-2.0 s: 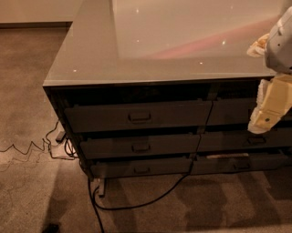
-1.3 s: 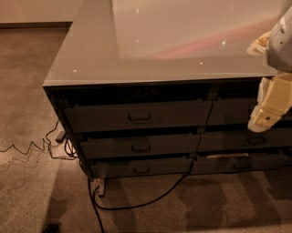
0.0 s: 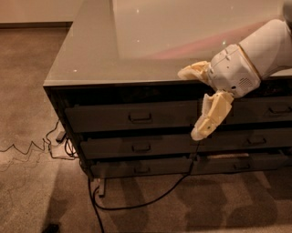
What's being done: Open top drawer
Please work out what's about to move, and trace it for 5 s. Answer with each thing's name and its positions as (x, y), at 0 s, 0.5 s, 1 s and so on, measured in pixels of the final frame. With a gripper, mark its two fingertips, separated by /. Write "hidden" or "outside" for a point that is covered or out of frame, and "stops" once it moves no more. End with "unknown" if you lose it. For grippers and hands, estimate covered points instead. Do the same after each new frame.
robot gripper: (179, 75)/(194, 138) (174, 80)/(190, 142) (167, 92)/(181, 152) (165, 100)/(180, 152) (166, 105)/(181, 151) (173, 103)/(184, 151) (179, 99)/(183, 147) (177, 97)/(180, 145) (176, 95)/(177, 143) (175, 97)/(174, 143) (174, 99)/(170, 142)

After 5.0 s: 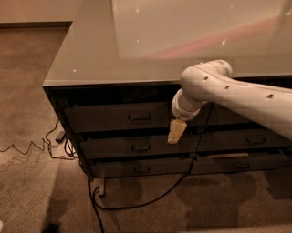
robot gripper: (174, 99)/(170, 142) (170, 98)/(167, 142) (167, 100)/(165, 144) (165, 99)/(163, 142) (167, 98)/(166, 141) (166, 104)/(167, 134) (167, 112)/(168, 124) (168, 114)/(169, 125) (168, 115)/(169, 125) (168, 115)/(168, 125) (164, 114)/(165, 125)

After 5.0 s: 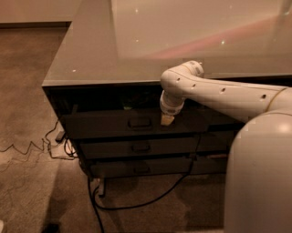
gray drawer with metal handle: (139, 120) (139, 120) (139, 120) (139, 121) (139, 125) (139, 129) (139, 129) (139, 127) stops
green chip bag: (139, 99) (139, 99) (139, 99) (139, 101) (139, 105) (139, 109) (139, 109) (139, 108) stops
robot gripper: (164, 114)/(165, 125) (164, 107)/(165, 135) (163, 100)/(165, 146) (166, 112)/(168, 142) (170, 123)/(172, 134) (171, 128)/(172, 141) (171, 128)/(172, 142) (170, 120)/(172, 145) (170, 111)/(171, 149) (170, 108)/(172, 152) (174, 114)/(176, 154)

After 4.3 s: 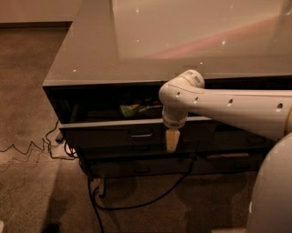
gray drawer with metal handle: (139, 125) (139, 125) (139, 126) (139, 127) (139, 128) (139, 129) (139, 131) (140, 132) (140, 133) stops
green chip bag: (139, 105) (139, 106) (139, 106) (140, 108) (140, 109) (140, 110) (140, 111) (140, 113) (140, 115) (140, 116) (140, 117)
robot gripper: (169, 106)/(171, 152) (173, 112)/(174, 153) (176, 119)/(178, 155) (179, 126)/(181, 152) (179, 131)/(181, 148) (179, 132)/(181, 146) (180, 133)/(182, 145) (180, 134)/(182, 144) (183, 137)/(185, 147) (187, 141)/(189, 152) (193, 148)/(193, 158)

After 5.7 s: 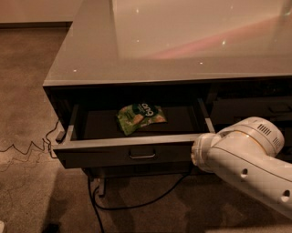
robot gripper: (194, 152)/(194, 162) (193, 151)/(194, 162) (192, 142)/(190, 165) (190, 129)/(185, 170) (189, 116)/(180, 175) (183, 117)/(178, 175) (177, 118)/(176, 175) (172, 117)/(174, 174) (171, 120)/(174, 176) (174, 125)/(177, 176) (181, 133)/(181, 171)

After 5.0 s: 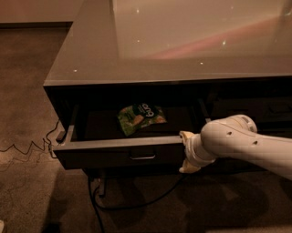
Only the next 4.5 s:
gray drawer with metal handle: (140, 136) (140, 140) (141, 146) (141, 147) (141, 148) (141, 149) (141, 148) stops
green chip bag: (141, 118) (141, 123) (142, 129) (142, 131) (142, 132) (143, 133) (142, 132) (142, 132) stops
robot gripper: (181, 133)/(181, 171) (182, 141)/(182, 164) (184, 150)/(184, 171) (183, 153)/(185, 172) (183, 155)/(185, 174) (182, 156)/(184, 174) (181, 155)/(183, 172) (181, 151)/(185, 176) (181, 140)/(188, 186) (182, 132)/(191, 193)

